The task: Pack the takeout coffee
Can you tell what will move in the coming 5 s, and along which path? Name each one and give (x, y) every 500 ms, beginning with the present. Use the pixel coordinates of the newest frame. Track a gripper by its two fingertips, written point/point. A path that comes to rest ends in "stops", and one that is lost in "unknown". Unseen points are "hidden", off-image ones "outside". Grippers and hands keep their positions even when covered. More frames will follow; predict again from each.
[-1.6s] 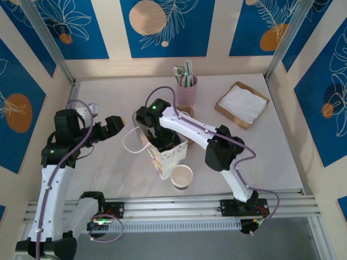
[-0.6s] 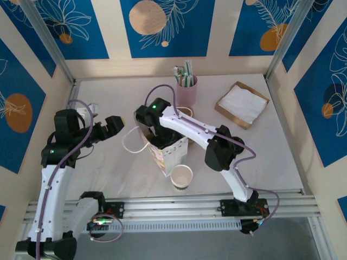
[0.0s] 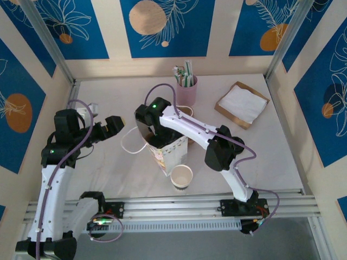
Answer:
robot's right gripper: (161, 154)/(176, 144) (159, 154)/(177, 142) (159, 153)/(176, 142) (159, 153)/(176, 141) (159, 153)/(176, 141) (159, 151)/(176, 140) (157, 149)/(175, 137) (156, 146)/(174, 135) (155, 145)/(173, 134) (153, 142)/(173, 130) (153, 140)/(173, 128)

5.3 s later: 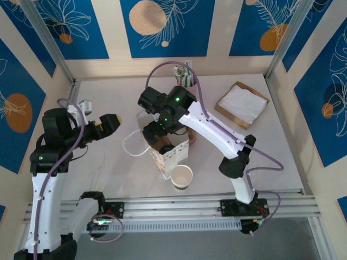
robot's left gripper: (107, 125)/(120, 119) (106, 123)/(119, 118) (105, 122)/(118, 118) (102, 125)/(114, 122) (95, 131)/(108, 126) (97, 137)/(110, 130) (104, 124)/(116, 115) (113, 111)/(124, 102) (121, 106)/(133, 101) (112, 117)/(126, 114) (120, 111)/(134, 106)
robot's right gripper: (153, 140)/(173, 128) (158, 137)/(179, 124) (159, 135)/(180, 122) (175, 132)/(196, 121) (200, 132)/(220, 125) (206, 130)/(225, 130) (210, 120)/(228, 124) (209, 116)/(227, 120) (214, 109)/(231, 114) (219, 106)/(233, 113) (212, 103)/(223, 108)

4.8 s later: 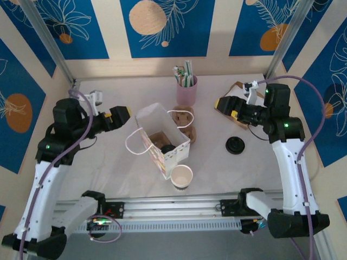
robot's left gripper: (116, 115)/(130, 111) (124, 100)/(139, 96) (132, 93)/(146, 88) (137, 88)/(150, 83) (139, 87)/(152, 83) stops
robot's right gripper: (216, 104)/(227, 109) (206, 101)/(217, 104) (205, 97)/(213, 100) (198, 80)/(203, 81) (191, 75)/(195, 75) (189, 73)/(192, 73) (189, 76)/(193, 76) (192, 76)/(193, 76) (192, 75)/(194, 75) stops

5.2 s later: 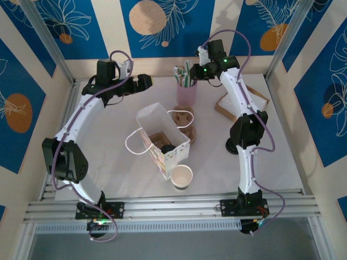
green wrapped straw: (191, 84) (191, 84) (191, 84) (191, 83) (192, 79) (193, 68) (190, 79) (174, 95) (159, 109) (152, 120) (150, 127)
robot's left gripper: (140, 87)/(153, 82) (140, 87)/(153, 82) (140, 87)/(153, 82) (140, 87)/(153, 82) (138, 84)/(151, 80) (128, 81)/(141, 79) (122, 96)/(136, 95) (121, 100)/(135, 99) (122, 103)/(135, 101) stops
robot's right gripper: (191, 75)/(194, 75) (191, 73)/(194, 73) (192, 74)/(193, 74) (193, 71)/(193, 71) (198, 62)/(198, 62) (207, 51)/(207, 51) (212, 67)/(213, 67) (193, 82)/(194, 82) (169, 95)/(169, 95) (155, 107)/(156, 107) (148, 116)/(148, 116)

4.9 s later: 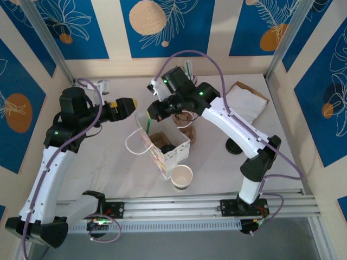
green wrapped straw: (149, 126) (156, 133) (164, 140) (169, 144) stops
robot's left gripper: (123, 104)/(137, 102) (123, 105)/(137, 103) (125, 106)/(138, 103) (146, 95)/(161, 96) (177, 88)/(193, 93) (203, 93)/(217, 99) (215, 98)/(229, 102) stops
robot's right gripper: (149, 115)/(149, 115) (147, 120)/(148, 120) (146, 118)/(152, 114) (167, 96)/(177, 92) (208, 87)/(221, 89) (225, 93)/(235, 97) (231, 96)/(238, 99) (231, 103)/(237, 105) (232, 107)/(237, 108) (233, 108)/(235, 108) (235, 105)/(235, 105)

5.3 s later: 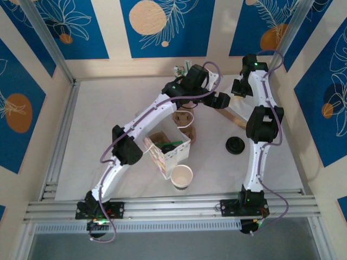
white paper napkin: (243, 97) (244, 98) (240, 89) (230, 82) (213, 82) (210, 84) (210, 84) (203, 80) (201, 74) (202, 71) (203, 67)
robot's left gripper: (215, 98)/(229, 103) (215, 98)/(229, 103) (210, 89)/(225, 89) (202, 80)/(215, 78) (204, 76)/(213, 74) (204, 69)/(208, 68) (203, 75)/(209, 72) (206, 71)/(206, 71) (206, 63)/(207, 63) (207, 63)/(207, 63) (204, 59)/(204, 59)
robot's right gripper: (238, 96)/(238, 96) (238, 97)/(238, 98) (238, 87)/(238, 87) (231, 80)/(231, 80) (214, 83)/(215, 83) (210, 86)/(210, 86) (210, 86)/(211, 86) (207, 88)/(211, 89) (206, 85)/(214, 91) (199, 80)/(203, 86) (204, 77)/(204, 86)

